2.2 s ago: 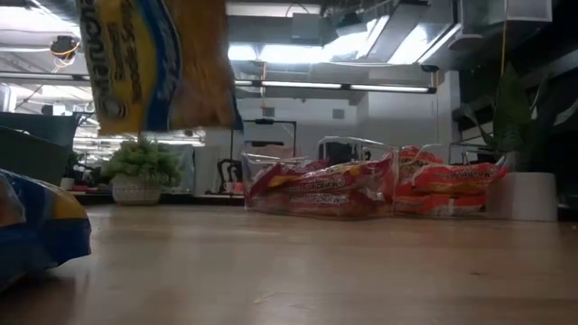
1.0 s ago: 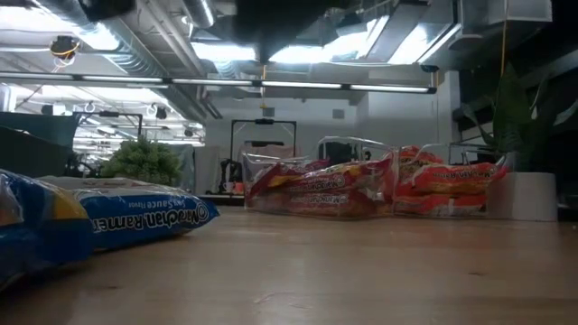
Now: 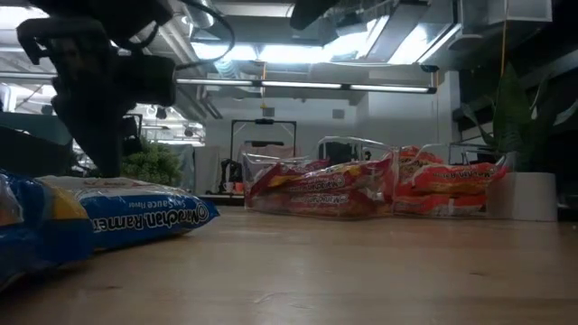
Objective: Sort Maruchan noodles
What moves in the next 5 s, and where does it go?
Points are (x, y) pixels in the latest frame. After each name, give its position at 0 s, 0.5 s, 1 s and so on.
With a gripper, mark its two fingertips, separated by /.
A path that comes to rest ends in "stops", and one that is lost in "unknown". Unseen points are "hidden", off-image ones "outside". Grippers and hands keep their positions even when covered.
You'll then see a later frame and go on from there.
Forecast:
blue soy sauce ramen packet: (122, 213) (110, 176) (103, 168) (102, 179) (108, 181) (110, 181) (111, 176) (112, 162) (128, 59) hidden hidden
robot's left gripper: (114, 168)/(114, 168) (110, 215)/(110, 215) (106, 227)/(106, 227) (114, 227)/(114, 227) (122, 225)/(122, 225) (123, 225)/(123, 225) (125, 224)/(125, 224) (128, 212)/(128, 212) (170, 91)/(170, 91) outside outside
robot's right gripper: outside/(293, 23) outside/(289, 25) (134, 77)/(148, 74) (141, 173)/(143, 152) (139, 143)/(131, 110) (126, 189)/(127, 135) (128, 200)/(138, 149) (138, 174)/(144, 159) (143, 61)/(152, 56) outside outside

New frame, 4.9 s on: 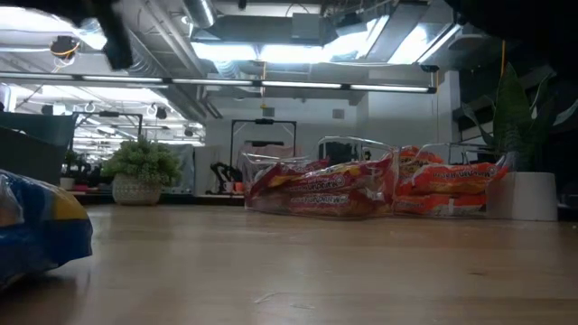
blue soy sauce ramen packet: hidden hidden hidden hidden (5, 111) (5, 118) (6, 122) (7, 128) stops
blue soy sauce ramen packet: (18, 227) (18, 227) (18, 227) (18, 227) (18, 227) (18, 227) (18, 227) (18, 227) (18, 227) (18, 227) (43, 221)
robot's right gripper: outside outside outside outside outside outside (8, 89)/(8, 89) outside (36, 77)/(36, 77) (126, 26)/(138, 58) outside

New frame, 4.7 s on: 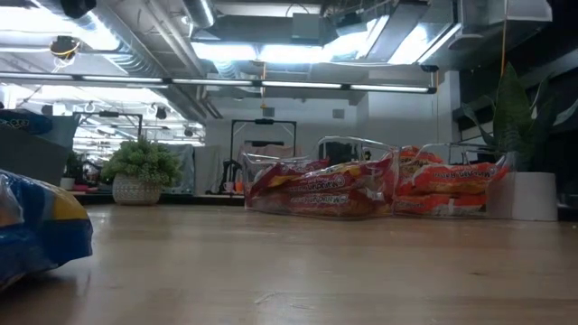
blue soy sauce ramen packet: (18, 227) (59, 216) (106, 208) (177, 210) (177, 210) (178, 209) (183, 205) (188, 200) (191, 200) (201, 200) (221, 200)
robot's left gripper: outside outside outside outside (166, 78)/(166, 78) (163, 163)/(163, 163) (158, 222)/(158, 222) (163, 222)/(163, 222) (163, 222)/(163, 222) (174, 218)/(174, 218) (179, 237)/(179, 237)
robot's right gripper: outside outside (207, 212)/(214, 196) (257, 155)/(264, 150) (398, 63)/(399, 69) outside/(436, 4) outside outside (323, 99)/(345, 133) (298, 137)/(335, 191) (233, 153)/(276, 209)

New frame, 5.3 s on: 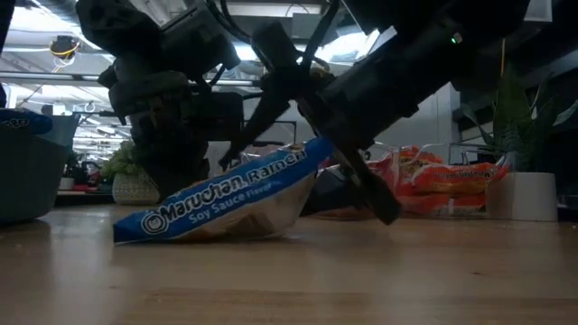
blue soy sauce ramen packet: (227, 197) (228, 184) (182, 136) (89, 71) (14, 32) (14, 72) (12, 83) (18, 92) (17, 99) (14, 105) (14, 109)
robot's left gripper: (183, 237)/(183, 237) (188, 222)/(188, 222) (175, 86)/(175, 86) outside outside outside outside outside outside outside (111, 22)/(111, 22)
robot's right gripper: (221, 160)/(265, 215) (233, 173)/(249, 194) (199, 123)/(212, 145) outside/(118, 8) (11, 5)/(28, 32) (8, 48)/(28, 77) (5, 49)/(33, 90) (49, 63)/(82, 91) (80, 78)/(93, 85) (26, 87)/(29, 89) (71, 46)/(71, 47)

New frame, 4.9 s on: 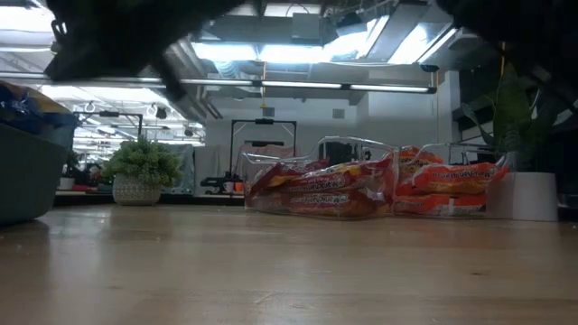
blue soy sauce ramen packet: (14, 107) (13, 114) (11, 120) (11, 124) stops
grey-green plastic bin: (14, 167) (12, 166) (11, 165) (11, 161) (11, 154) stops
robot's left gripper: (117, 24)/(117, 24) (87, 25)/(87, 25) (13, 102)/(13, 102) (11, 126)/(11, 126) (59, 49)/(59, 49) outside outside outside outside outside outside
robot's right gripper: (39, 75)/(39, 76) outside outside outside outside outside outside outside (474, 22)/(474, 22) (467, 74)/(467, 74) (486, 68)/(486, 68)

